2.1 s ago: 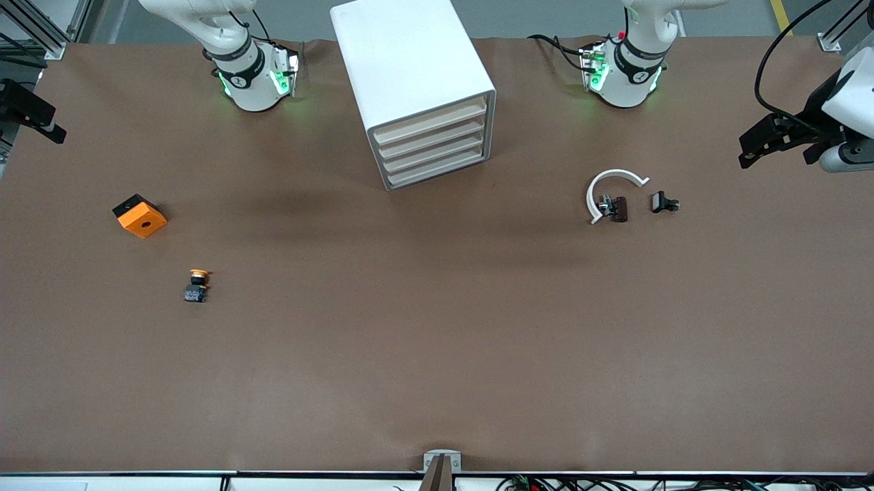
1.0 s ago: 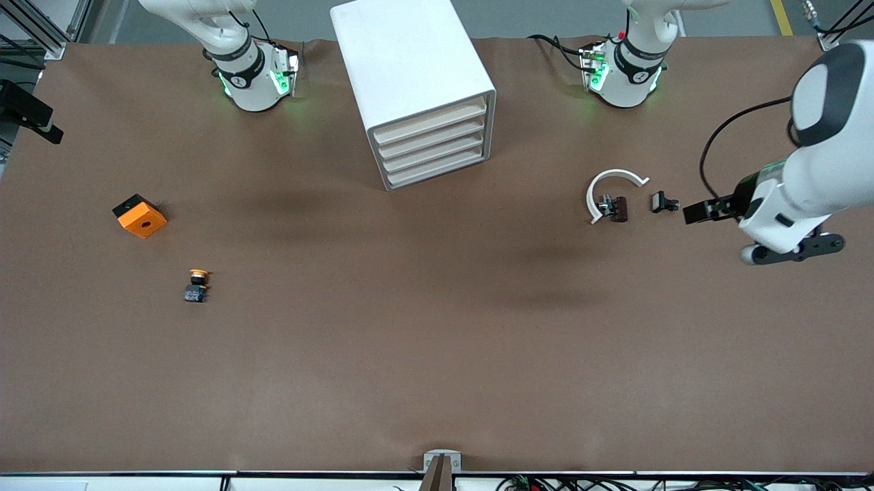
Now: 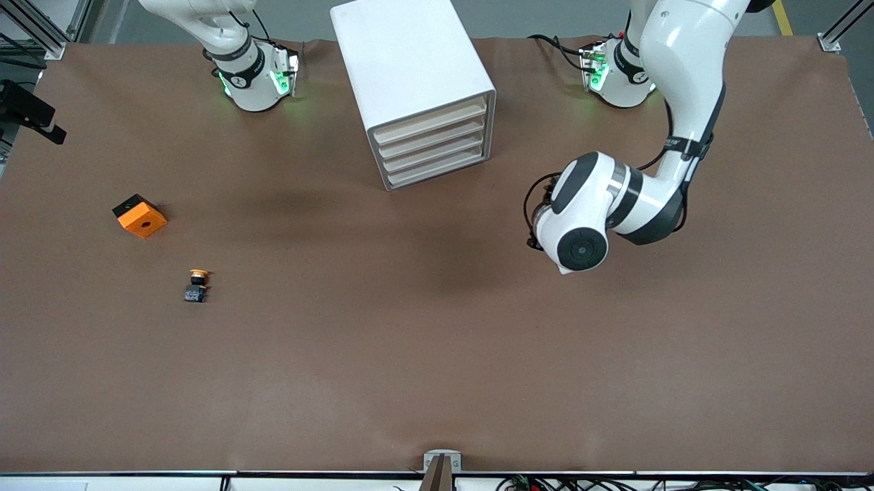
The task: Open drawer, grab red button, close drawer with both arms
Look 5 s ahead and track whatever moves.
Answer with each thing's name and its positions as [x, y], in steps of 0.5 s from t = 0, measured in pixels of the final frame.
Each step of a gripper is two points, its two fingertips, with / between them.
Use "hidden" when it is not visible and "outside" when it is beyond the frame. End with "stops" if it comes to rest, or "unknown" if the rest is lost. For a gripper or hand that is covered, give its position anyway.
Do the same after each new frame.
white drawer: [422, 108] [422, 108] [422, 108] [422, 108] [422, 108] [422, 108] [422, 108] [425, 117] [431, 134] [435, 150] [437, 153]
red push button: hidden hidden hidden hidden hidden hidden hidden [452, 121] [457, 136] [462, 151] [464, 154]
robot's left gripper: [535, 224]/[548, 188] [486, 202]/[490, 168] [464, 191]/[463, 160] [442, 174]/[439, 149] [438, 166]/[433, 148] [433, 148]/[428, 132] [428, 136]/[426, 133] [430, 144]/[429, 140] [435, 161]/[434, 157] [441, 179]/[440, 174] [451, 200]/[448, 179]
robot's right gripper: [3, 138]/[62, 139] [3, 138]/[62, 139] [0, 138]/[60, 140] [3, 142]/[62, 144] [25, 166]/[81, 167] [47, 188]/[100, 189] [54, 195]/[106, 197] [57, 198]/[109, 201] [58, 199]/[109, 201] [57, 198]/[108, 202] [107, 187]/[154, 204]

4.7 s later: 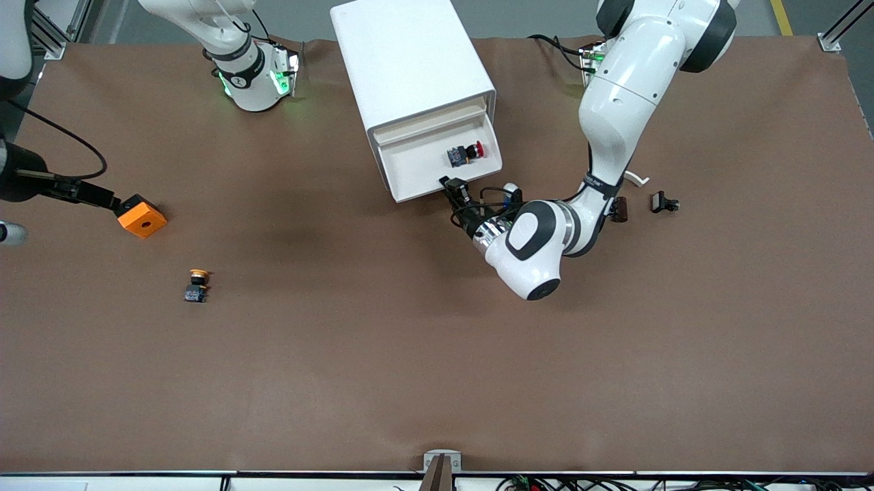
red push button: [464, 154] [464, 154] [464, 154] [464, 154] [464, 154] [464, 154] [464, 154] [466, 157] [467, 162] [447, 168] [428, 174]
robot's left gripper: [443, 186]/[441, 178] [467, 214]/[464, 186] [511, 232]/[512, 199] [564, 242]/[572, 202] [601, 256]/[623, 218] [631, 261]/[669, 230] [664, 251]/[713, 237] [670, 238]/[722, 231] [655, 238]/[707, 233] [628, 243]/[677, 241] [567, 247]/[612, 246]
robot's right gripper: [69, 194]/[117, 205] [126, 183]/[171, 204] [230, 155]/[270, 185] [323, 140]/[355, 174] [400, 138]/[421, 175] [423, 137]/[440, 173] [442, 141]/[459, 175] [446, 139]/[463, 172] [453, 145]/[467, 169] [463, 150]/[471, 164] [453, 157]/[464, 171]

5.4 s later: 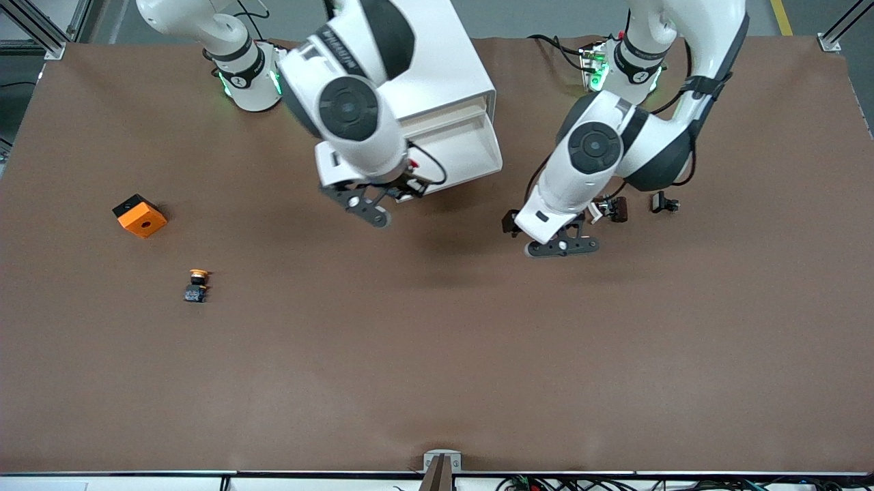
white drawer: [437, 153] [437, 153] [437, 152] [429, 129] [424, 113] stops
red push button: [412, 179] [320, 219] [262, 257] [239, 265] [231, 270] [226, 276] [232, 282] [236, 286] stops
robot's left gripper: [515, 233]/[556, 229] [470, 221]/[508, 216] [439, 197]/[474, 188] [418, 172]/[450, 157] [416, 161]/[447, 144] [427, 181]/[457, 158] [482, 241]/[509, 213] [566, 269]/[597, 241] [638, 260]/[679, 241] [714, 234]/[766, 227] [724, 194]/[782, 189]
robot's right gripper: [394, 177]/[410, 187] [311, 221]/[329, 227] [254, 261]/[273, 264] [230, 267]/[247, 270] [222, 273]/[237, 276] [216, 280]/[232, 283] [222, 286]/[237, 289] [226, 289]/[241, 292] [229, 290]/[244, 293] [221, 290]/[254, 296] [200, 285]/[239, 291]

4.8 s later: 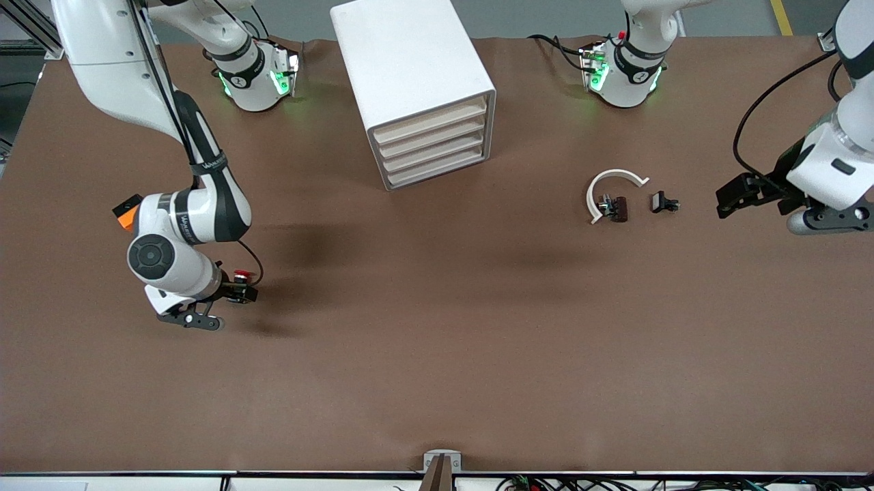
robot's left gripper: [722, 211]/[778, 206] [721, 152]/[781, 147] [733, 137]/[793, 133] [724, 150]/[782, 146] [721, 154]/[779, 151] [721, 155]/[779, 151] [722, 155]/[780, 151] [722, 156]/[780, 152] [721, 160]/[778, 157] [727, 161]/[784, 157] [743, 143]/[803, 141]
robot's right gripper: [210, 290]/[247, 297] [174, 269]/[217, 275] [136, 233]/[185, 238] [83, 219]/[136, 219] [57, 215]/[112, 217] [28, 203]/[84, 206] [14, 179]/[72, 181] [11, 168]/[68, 170] [7, 146]/[65, 147] [15, 137]/[75, 138] [19, 135]/[80, 136]

